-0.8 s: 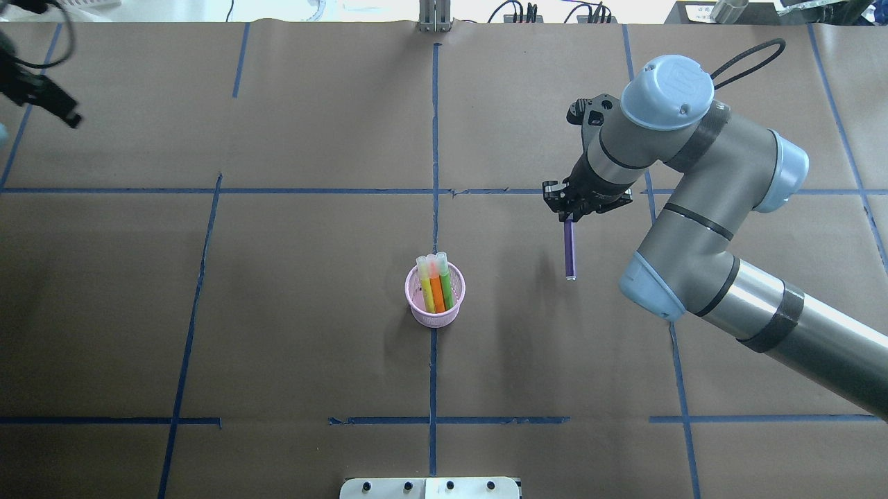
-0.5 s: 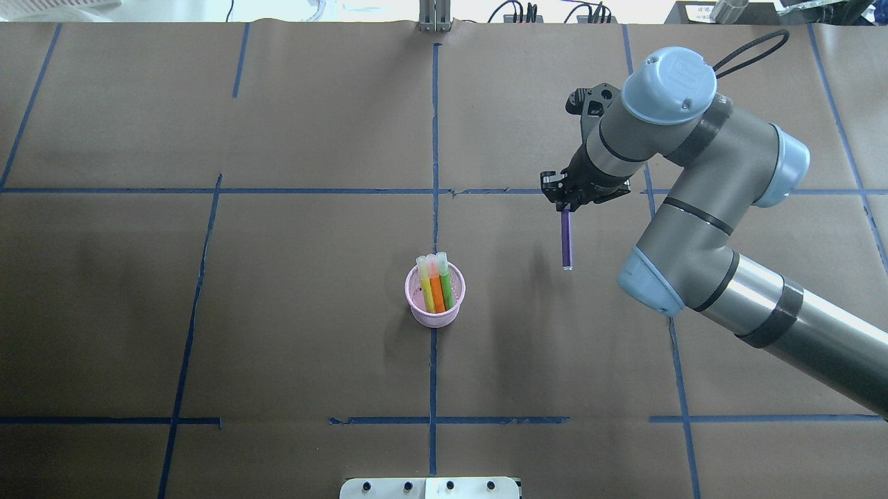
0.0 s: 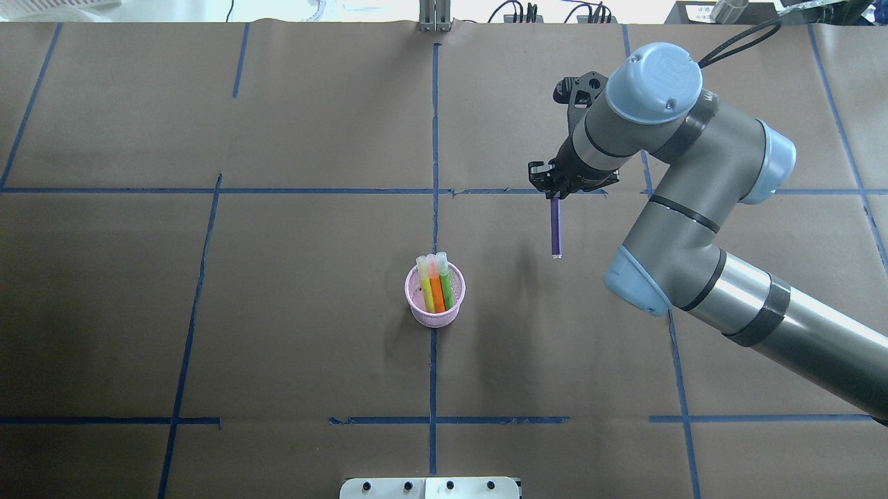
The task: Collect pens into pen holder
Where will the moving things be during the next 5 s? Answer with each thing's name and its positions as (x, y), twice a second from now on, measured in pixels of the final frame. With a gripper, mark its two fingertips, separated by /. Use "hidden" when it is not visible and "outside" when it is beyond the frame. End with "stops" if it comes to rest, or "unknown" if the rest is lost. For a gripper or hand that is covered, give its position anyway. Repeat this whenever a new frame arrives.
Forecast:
purple pen: (555, 226) (529, 225) (501, 215) (473, 205) (452, 198) hidden hidden hidden hidden (431, 287) (431, 287)
robot's right gripper: (547, 195)/(557, 195) (512, 195)/(522, 195) (478, 164)/(488, 164) (477, 113)/(489, 112) (429, 175)/(441, 173) (421, 236)/(432, 233) (427, 253)/(438, 250) (425, 255)/(437, 253) (414, 244)/(458, 236) (460, 197)/(517, 188) (591, 173)/(643, 164)

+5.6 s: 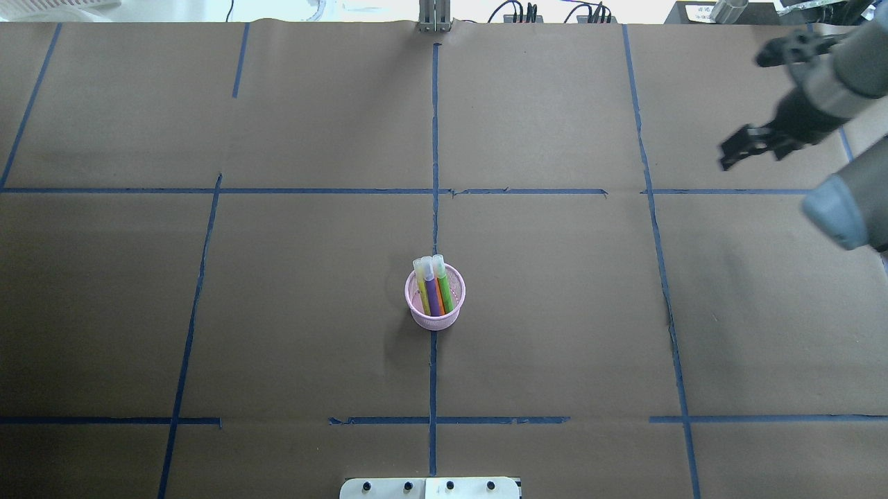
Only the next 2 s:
robot's right gripper: (781, 168)/(829, 158) outside outside outside outside

